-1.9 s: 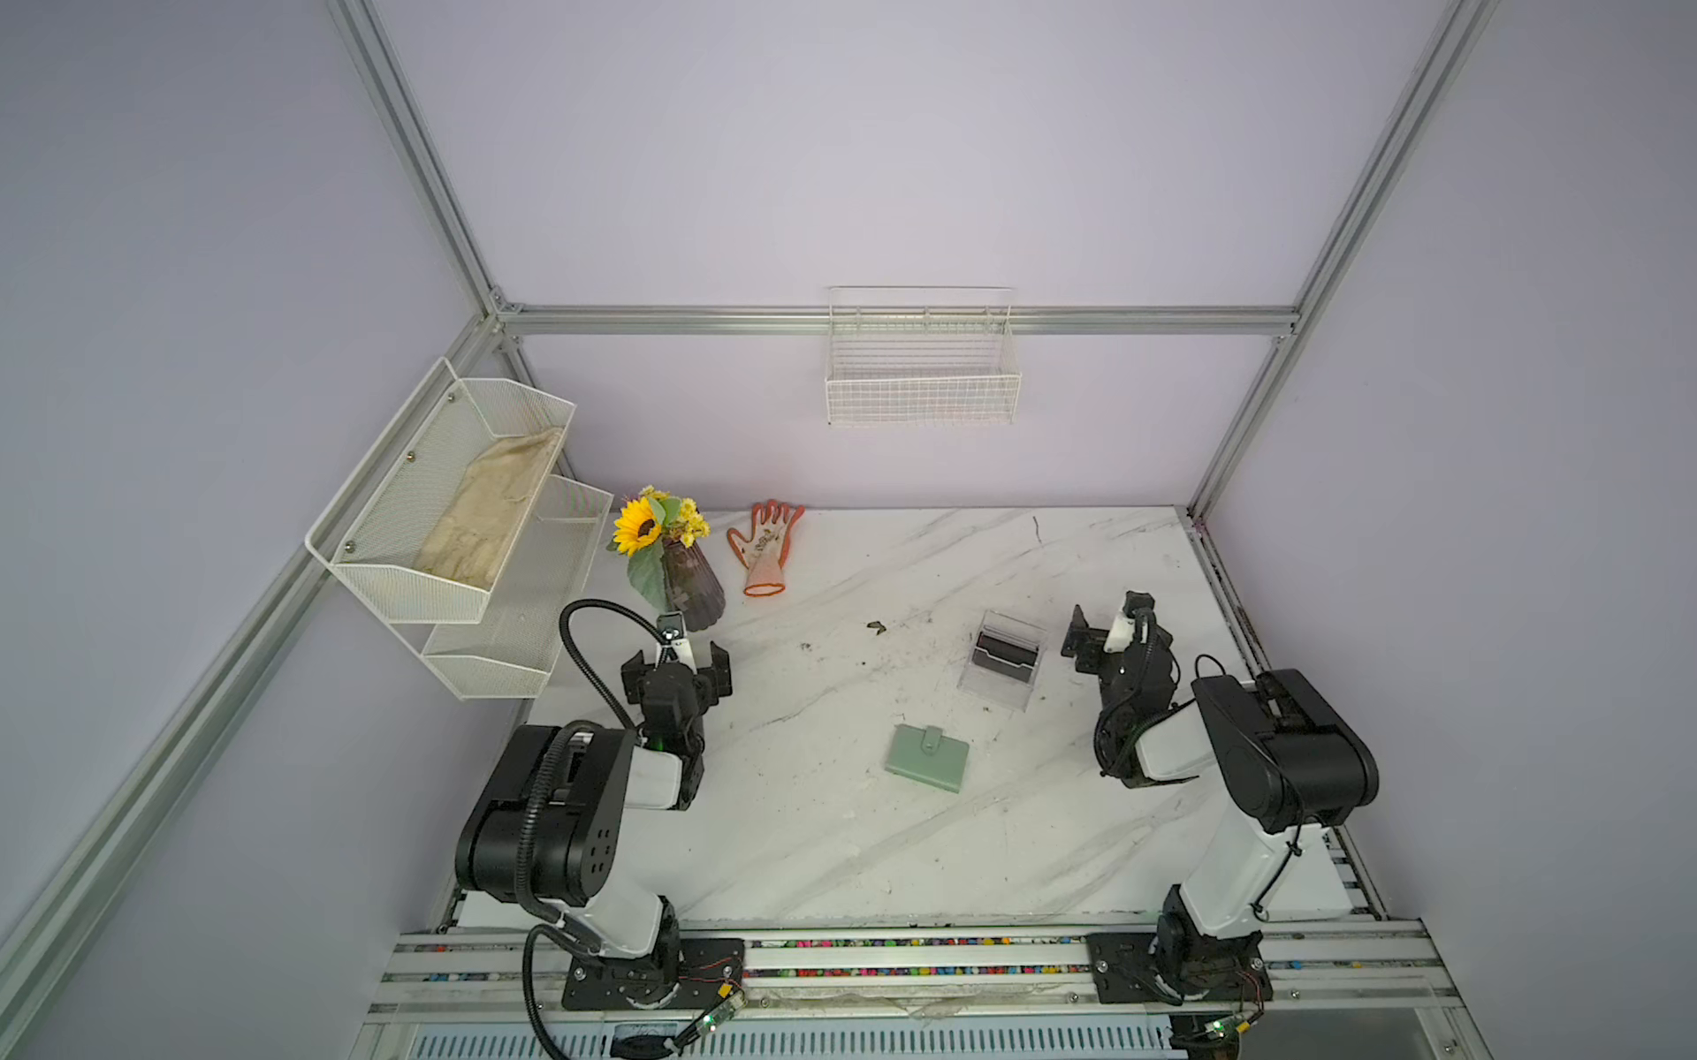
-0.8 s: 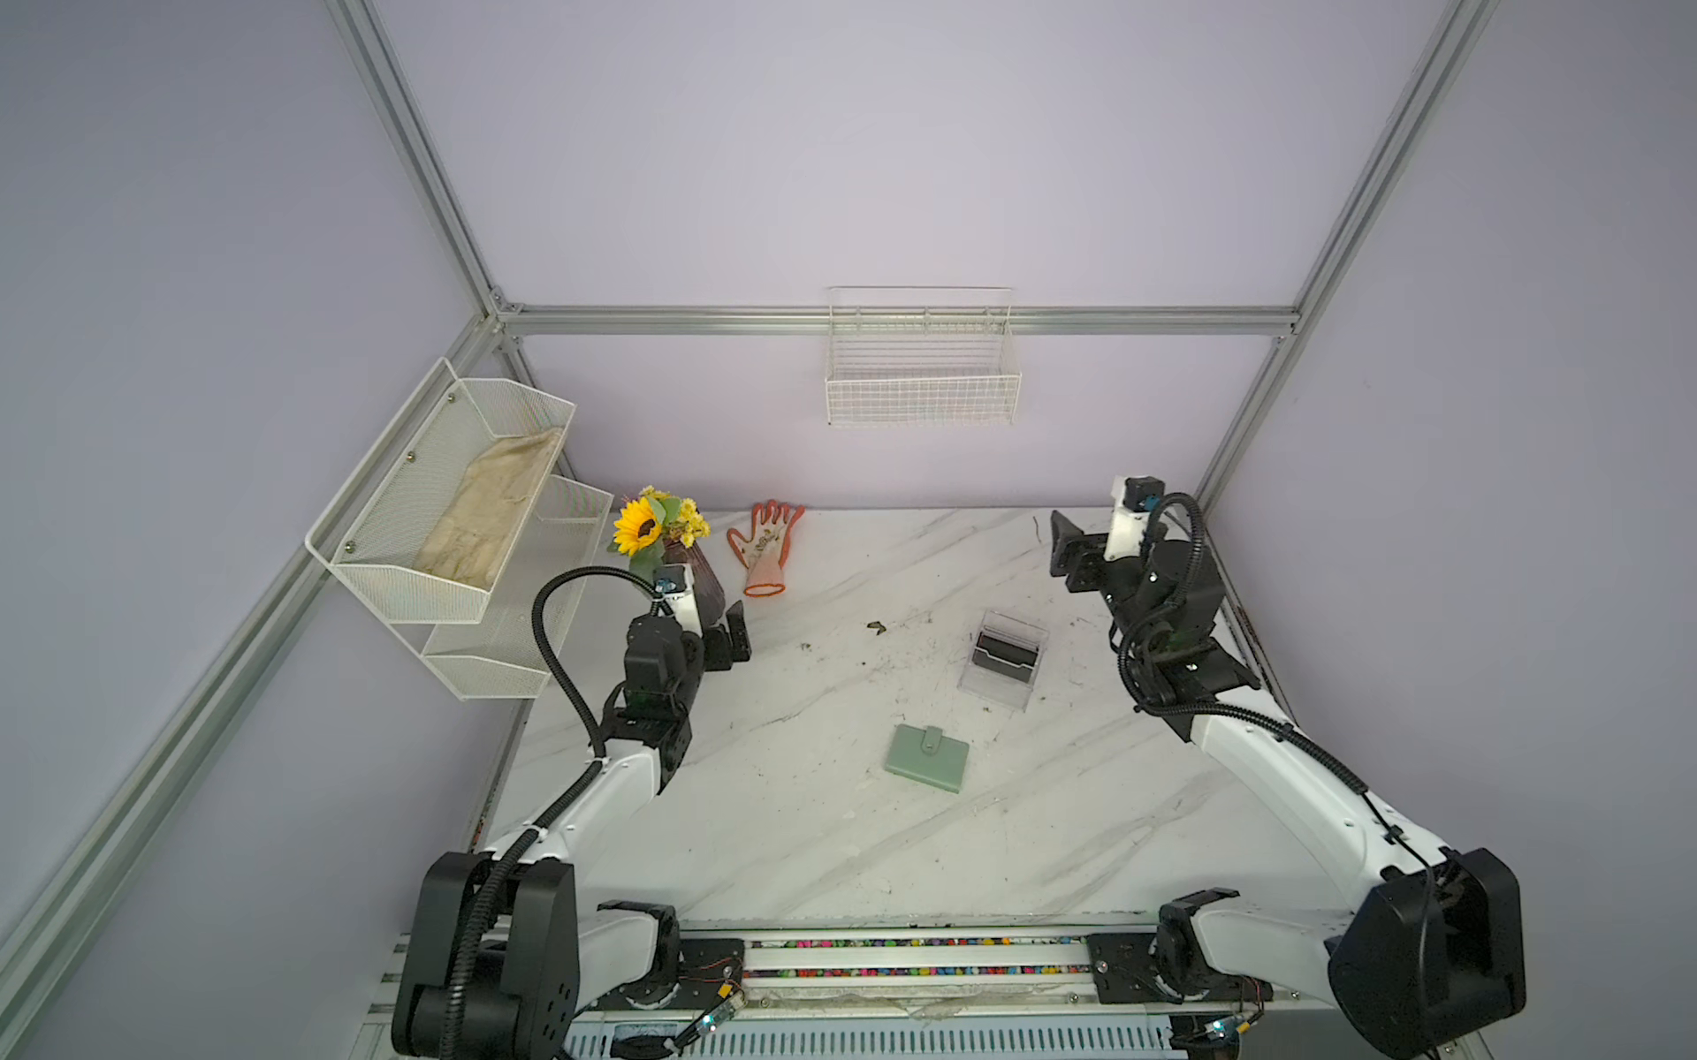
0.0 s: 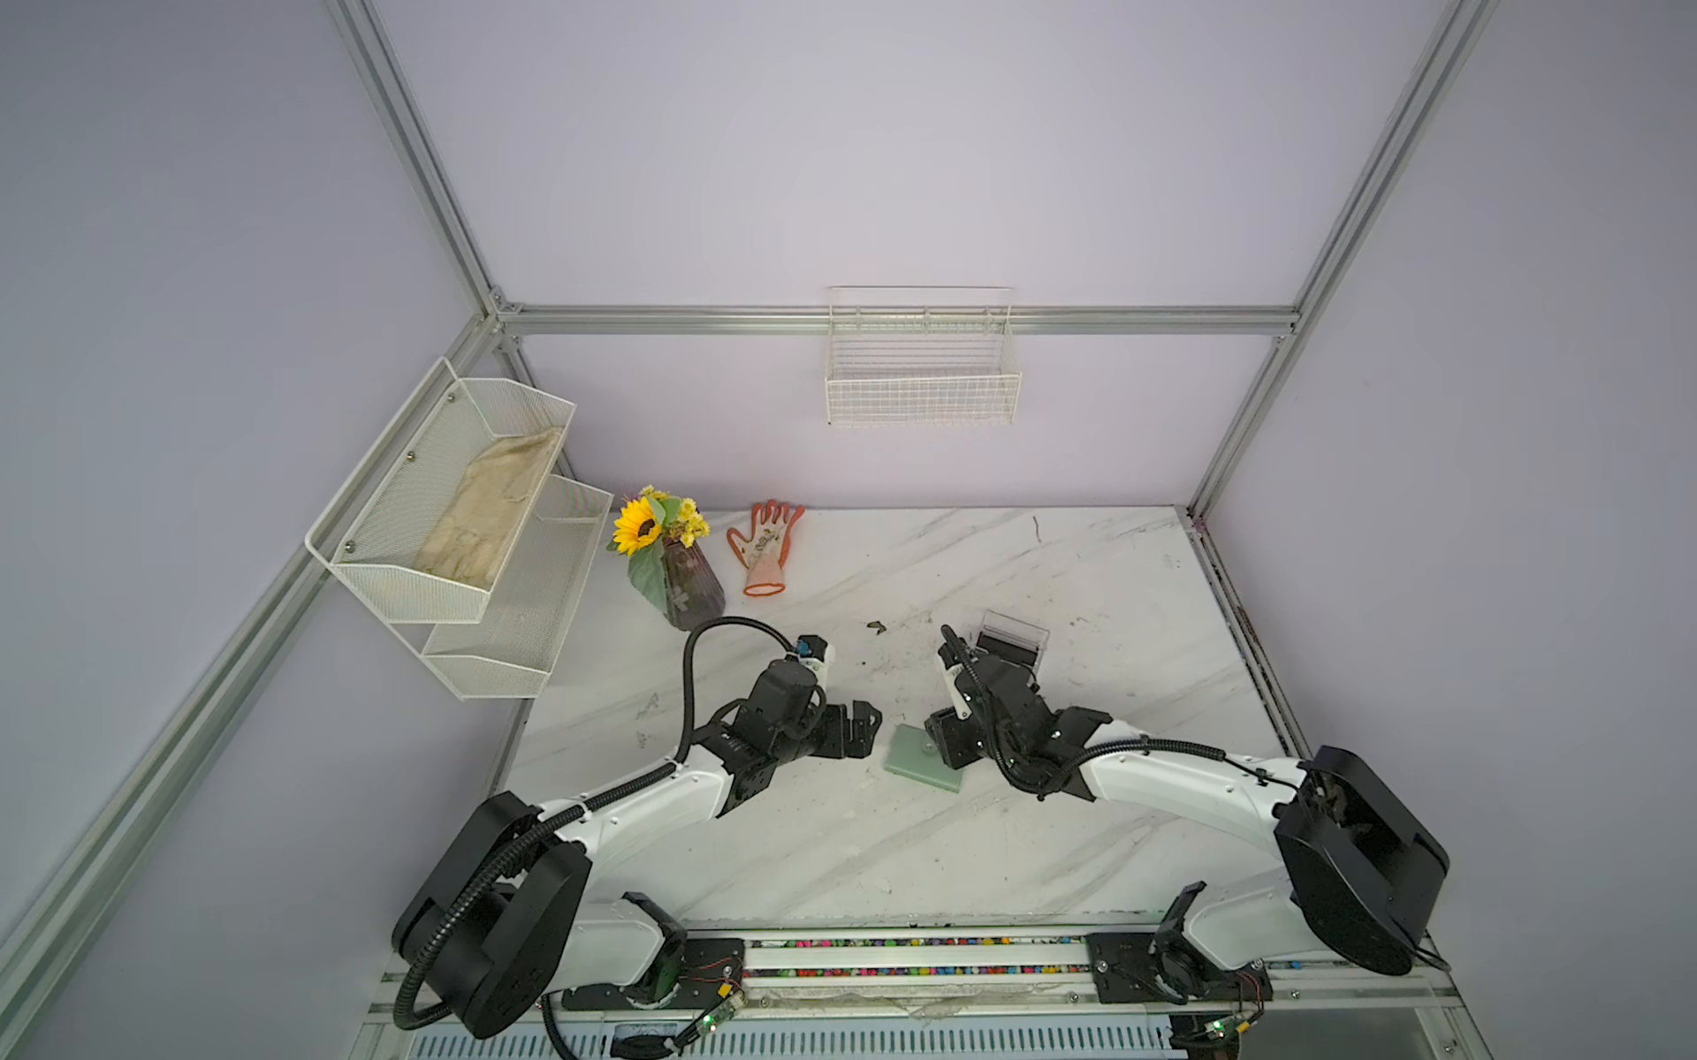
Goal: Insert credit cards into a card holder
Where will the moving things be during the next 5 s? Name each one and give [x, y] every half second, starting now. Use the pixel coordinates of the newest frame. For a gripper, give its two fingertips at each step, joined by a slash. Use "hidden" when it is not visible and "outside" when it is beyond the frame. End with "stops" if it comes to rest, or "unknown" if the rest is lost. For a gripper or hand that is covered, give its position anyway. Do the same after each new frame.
robot's left gripper: [820, 711]/[876, 716] [847, 752]/[898, 759] [875, 758]/[900, 763] [881, 749]/[891, 751] [872, 716]/[879, 718] [864, 691]/[883, 693] [864, 707]/[864, 707] [870, 727]/[870, 727] stops
robot's right gripper: [929, 725]/[954, 714] [934, 751]/[960, 741] [948, 776]/[966, 770] [937, 773]/[946, 771] [900, 795]/[907, 793] [888, 757]/[898, 753] [891, 714]/[908, 709] [906, 717]/[921, 711] [902, 725]/[916, 718] [900, 737]/[914, 730] [905, 732]/[905, 732]

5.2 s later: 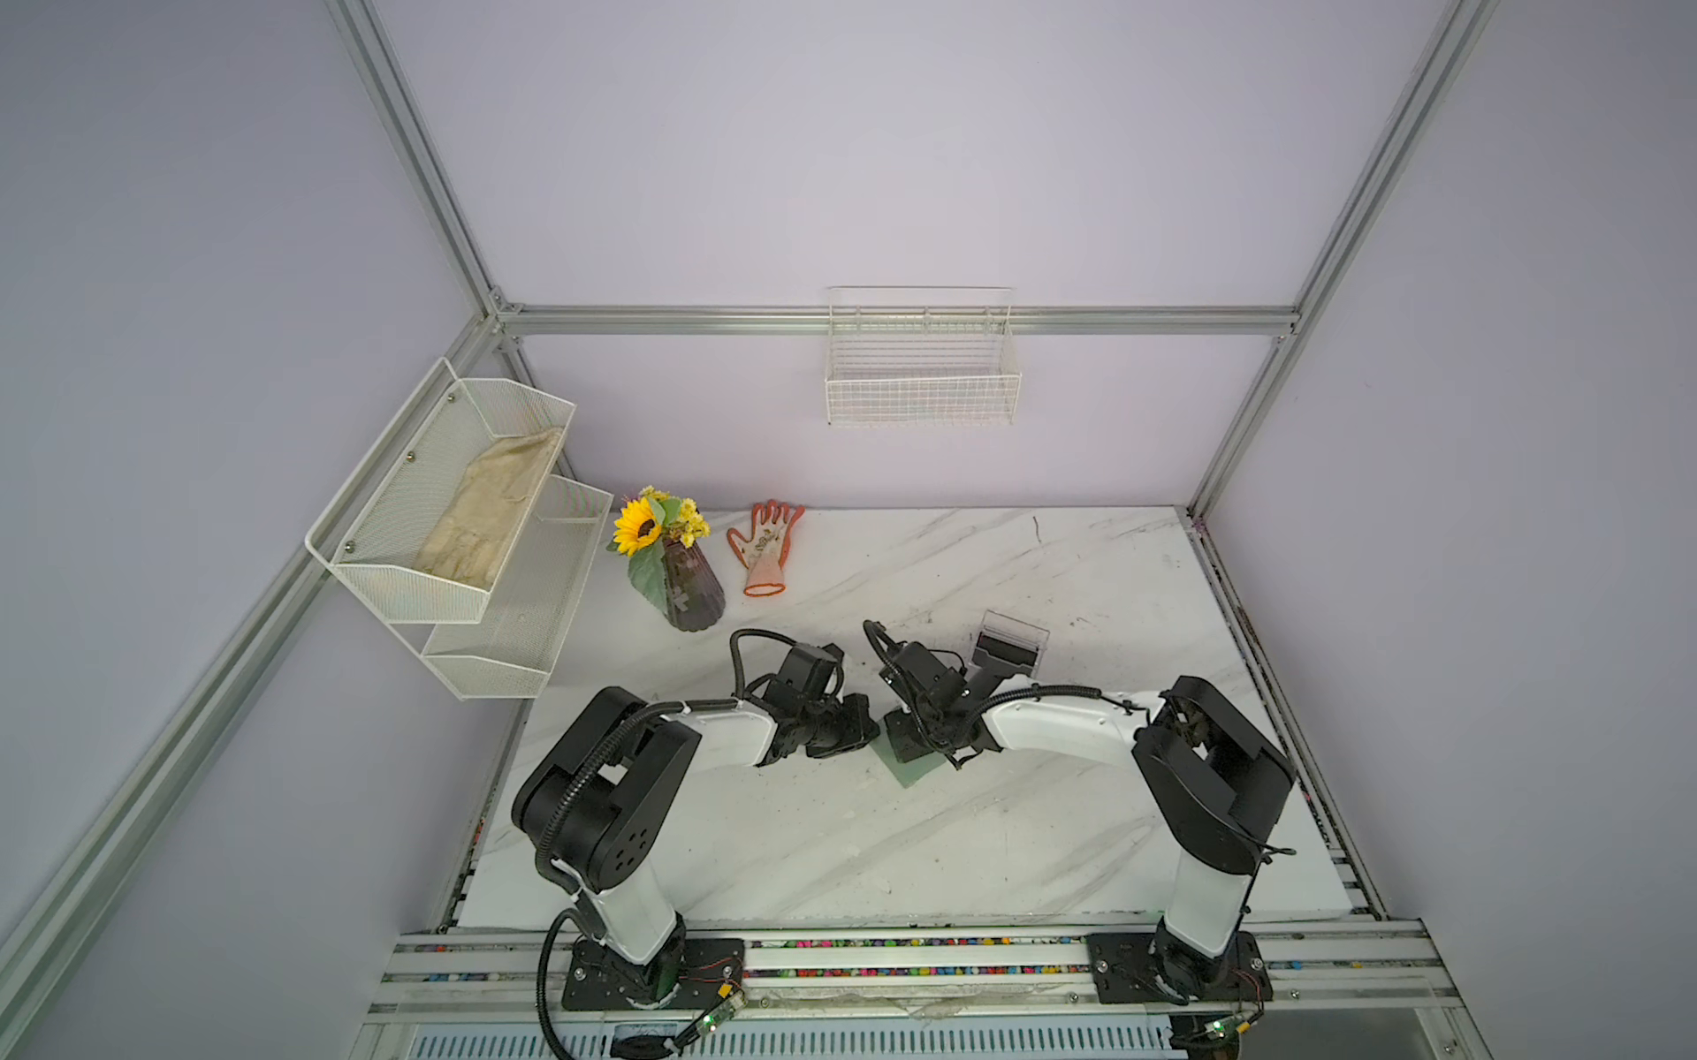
robot's right gripper: [906, 733]/[906, 733] [926, 725]/[926, 725] [947, 738]/[951, 738] [939, 691]/[950, 690] [905, 743]/[913, 742] [927, 739]/[935, 739] [921, 746]/[930, 746] [918, 748]/[930, 748] [918, 751]/[926, 751] [921, 751]/[921, 751] [910, 739]/[910, 739]

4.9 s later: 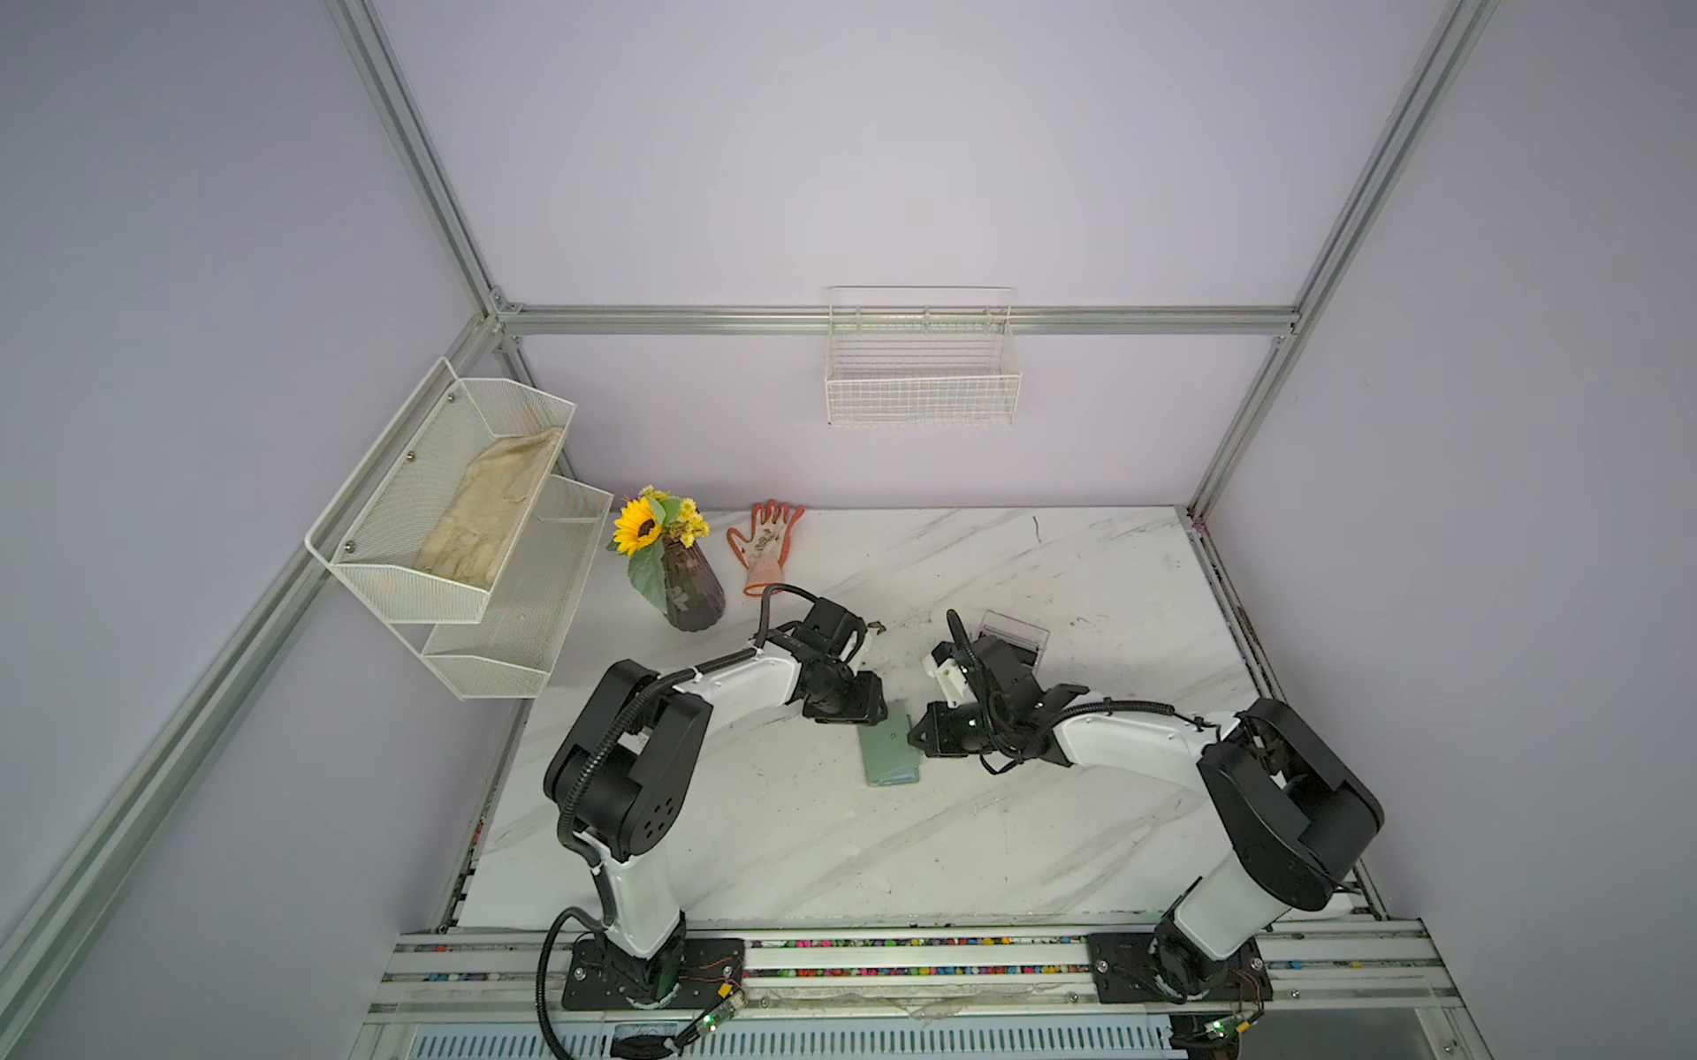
green card holder: [888, 742] [888, 739] [886, 737] [883, 742] [883, 742] [883, 742] [888, 747] [885, 750] [881, 753] [871, 754] [856, 758]
robot's left gripper: [856, 712]/[884, 713] [859, 682]/[891, 682] [861, 690]/[894, 686] [870, 695]/[883, 694] [861, 701]/[887, 699] [858, 703]/[884, 701] [868, 705]/[877, 704] [871, 705]/[871, 705] [867, 705]/[867, 705] [817, 708]/[837, 707] [809, 745]/[809, 745]
robot's right gripper: [910, 739]/[910, 739] [907, 736]/[907, 736] [894, 728]/[894, 728] [890, 732]/[890, 732] [889, 733]/[889, 733] [883, 728]/[883, 728] [880, 730]/[882, 729] [876, 725]/[888, 722] [884, 766]/[887, 765] stops

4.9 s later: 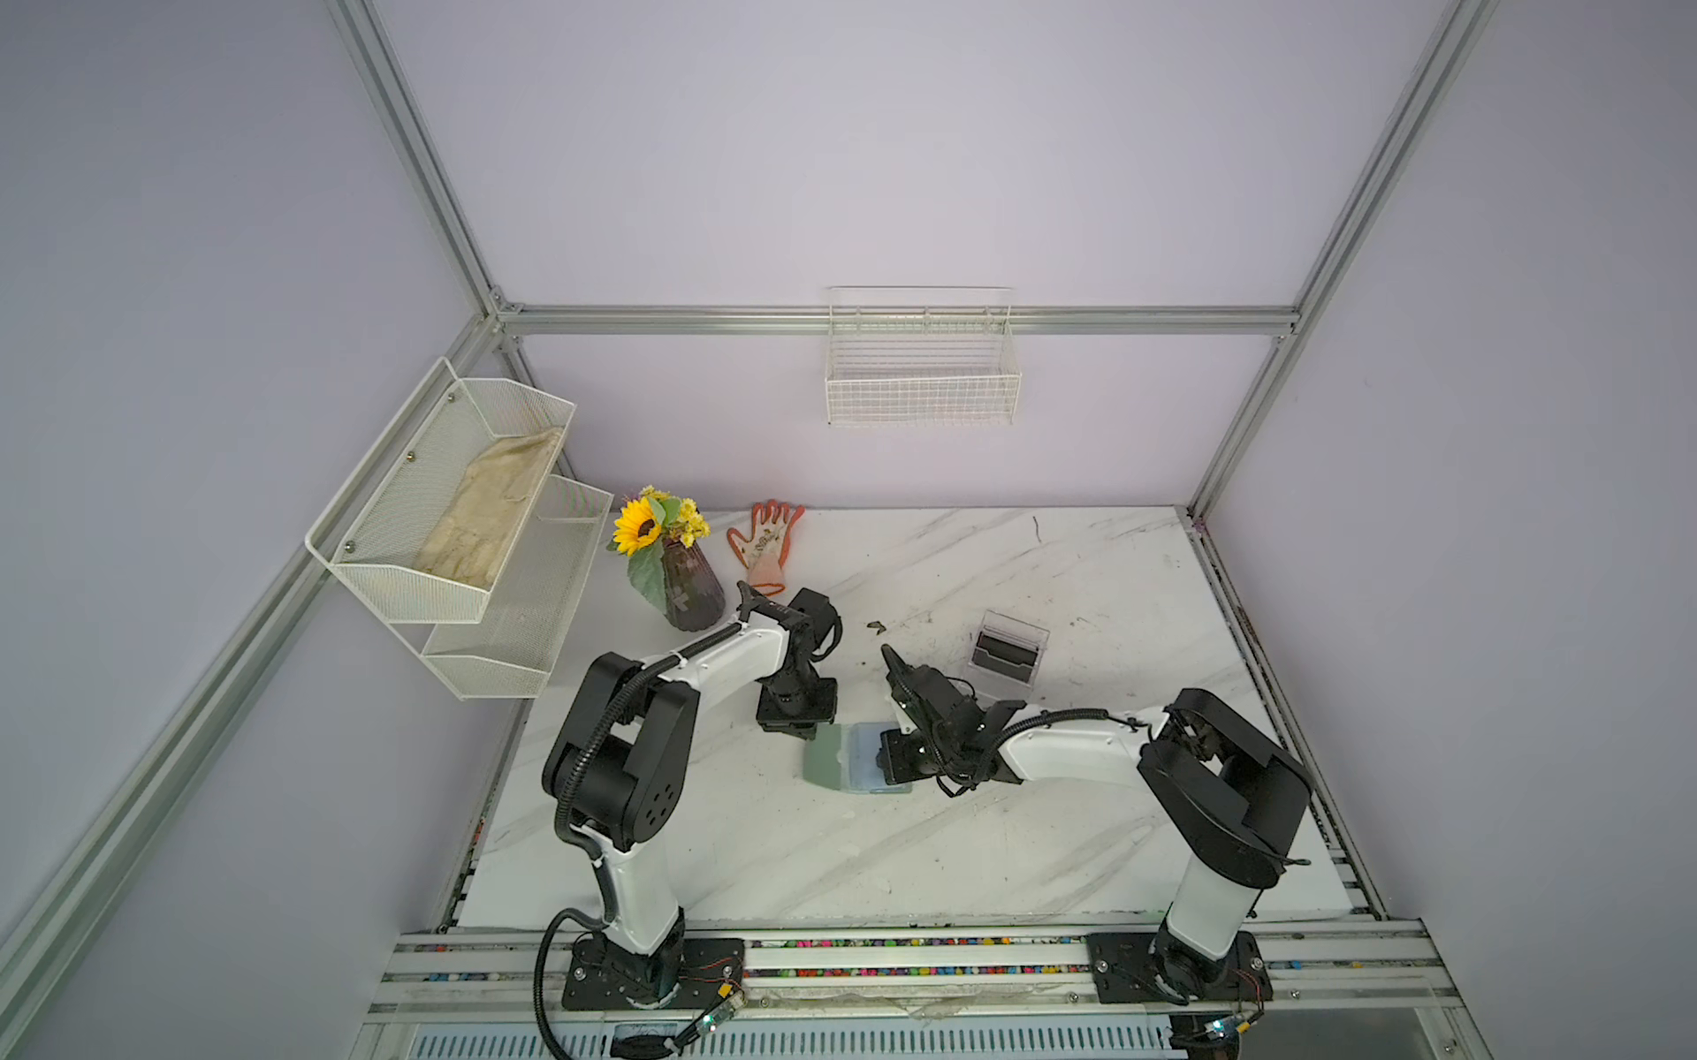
green card holder: [856, 758] [856, 758] [865, 756] [880, 749] stops
robot's left gripper: [812, 737]/[812, 737] [809, 747]/[809, 747] [813, 747]/[813, 747] [836, 730]/[839, 730] [837, 718]/[845, 716] [838, 714]/[844, 713] [831, 740]/[837, 740] stops
robot's right gripper: [879, 761]/[882, 761] [898, 747]/[900, 746] [897, 724]/[908, 723] [890, 720]/[905, 717] [900, 722]/[920, 719] [900, 733]/[922, 729] [894, 734]/[914, 731] [884, 738]/[903, 735] [882, 736]/[901, 733] [896, 731]/[917, 727] [902, 730]/[924, 726]

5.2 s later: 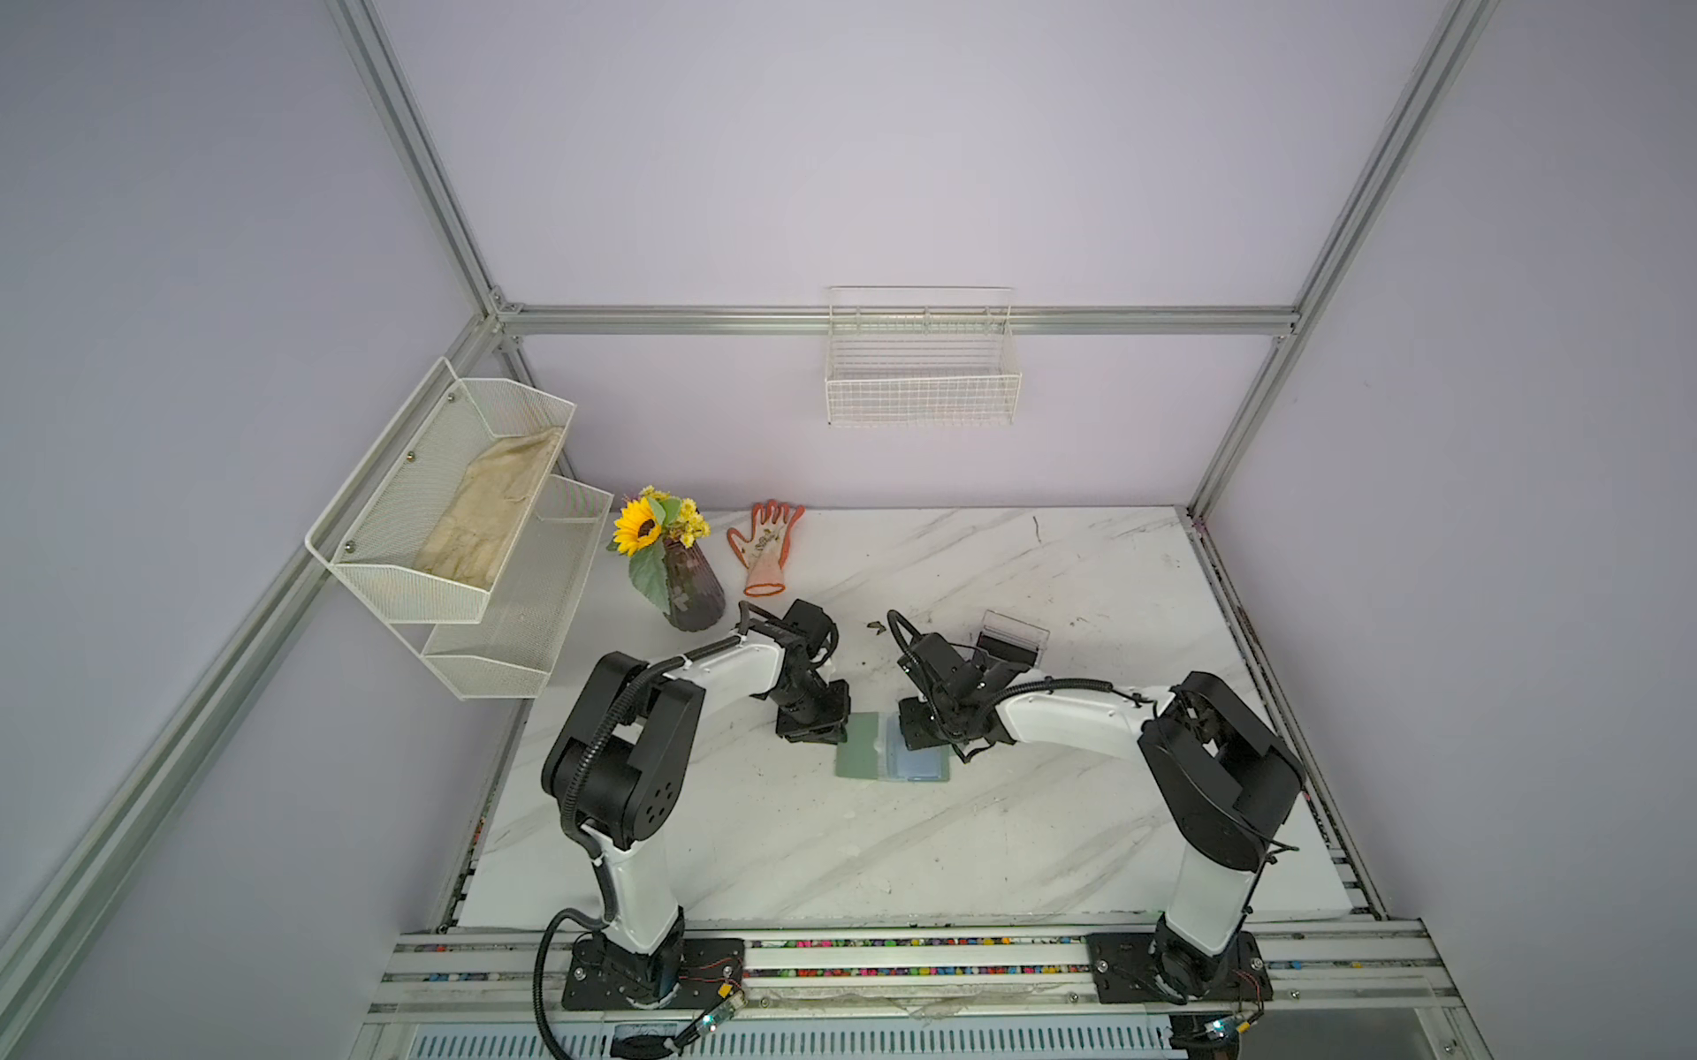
robot's left gripper: [840, 740]/[845, 739] [841, 741]/[846, 740] [841, 741]/[846, 740] [841, 741]/[846, 739] [841, 741]/[846, 739] [841, 741]/[846, 740] [841, 741]/[846, 740] [841, 741]/[846, 740] [839, 741]/[844, 741] [822, 722]/[828, 721] [836, 705]/[841, 704]
robot's right gripper: [903, 728]/[927, 724] [905, 726]/[929, 723] [909, 723]/[933, 719] [897, 723]/[920, 720] [888, 731]/[910, 728] [886, 737]/[907, 734] [881, 737]/[902, 735] [868, 730]/[889, 728] [852, 733]/[871, 730] [883, 710]/[904, 708] [954, 634]/[982, 625]

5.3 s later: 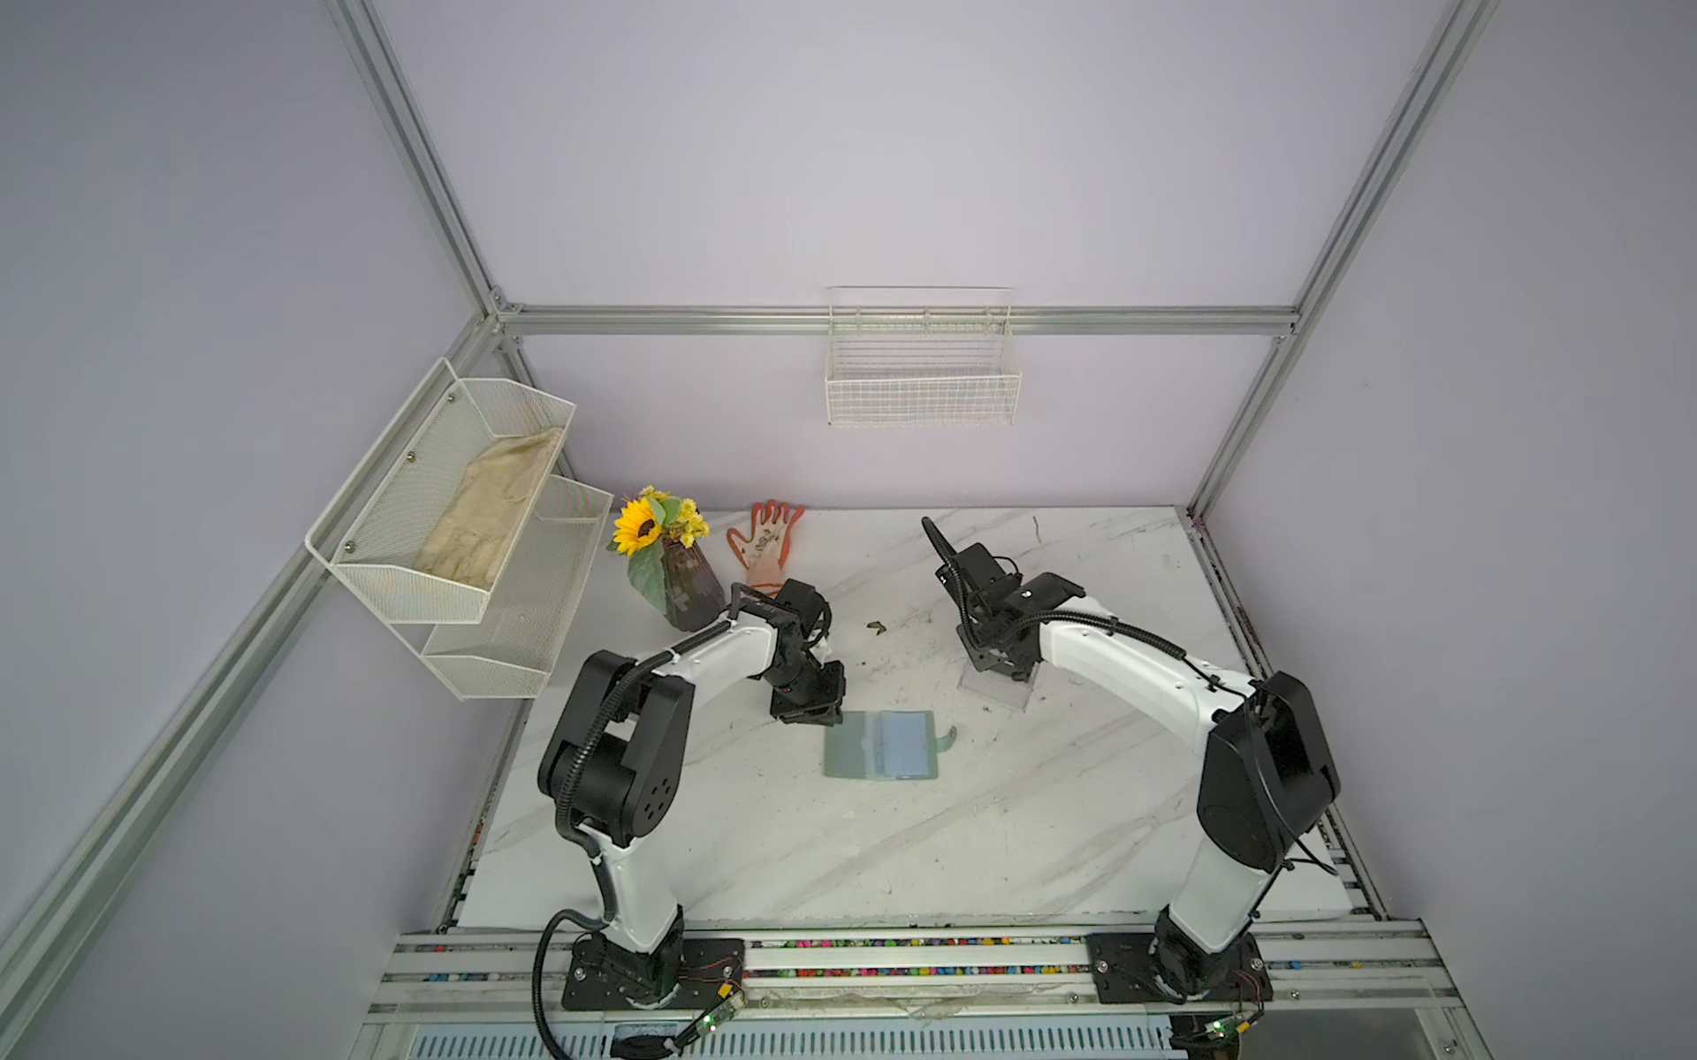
robot's right gripper: [988, 640]/[1015, 626] [1001, 644]/[1024, 628] [1000, 635]/[1021, 618] [996, 645]/[1015, 629] [1002, 649]/[1019, 634] [1001, 644]/[1014, 637] [1003, 656]/[1021, 648] [1002, 654]/[1024, 640] [1003, 653]/[1023, 637] [1002, 649]/[1018, 638] [1013, 663]/[1027, 657]

